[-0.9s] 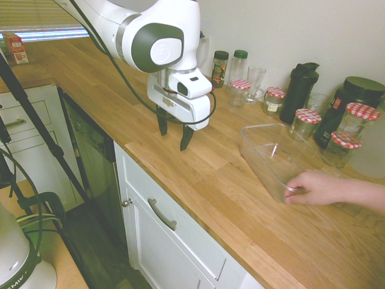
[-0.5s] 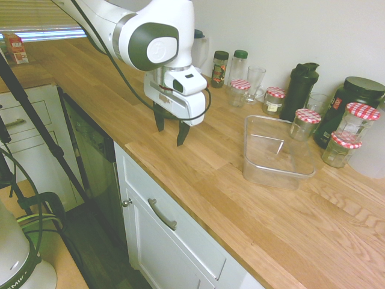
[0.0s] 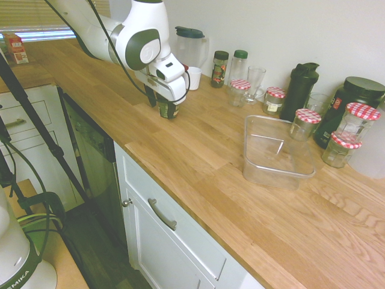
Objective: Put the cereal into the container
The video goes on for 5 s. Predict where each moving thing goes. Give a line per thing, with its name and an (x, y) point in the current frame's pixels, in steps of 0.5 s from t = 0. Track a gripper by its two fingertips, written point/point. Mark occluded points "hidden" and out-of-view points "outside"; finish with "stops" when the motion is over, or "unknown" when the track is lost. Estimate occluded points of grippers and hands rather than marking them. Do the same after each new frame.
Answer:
green oat cereal cup: (168, 105) (169, 104) (168, 102) (168, 101) (183, 95) (230, 94) (280, 112) (288, 132) (277, 140) stops
gripper: (171, 117)/(156, 105) (171, 115)/(155, 106) (175, 111)/(160, 104) (174, 109)/(158, 101) (175, 105)/(163, 99) (240, 96)/(227, 89) (288, 122)/(274, 114) (288, 141)/(274, 131) (278, 149)/(266, 139) (278, 151)/(267, 140) (279, 152)/(266, 137)

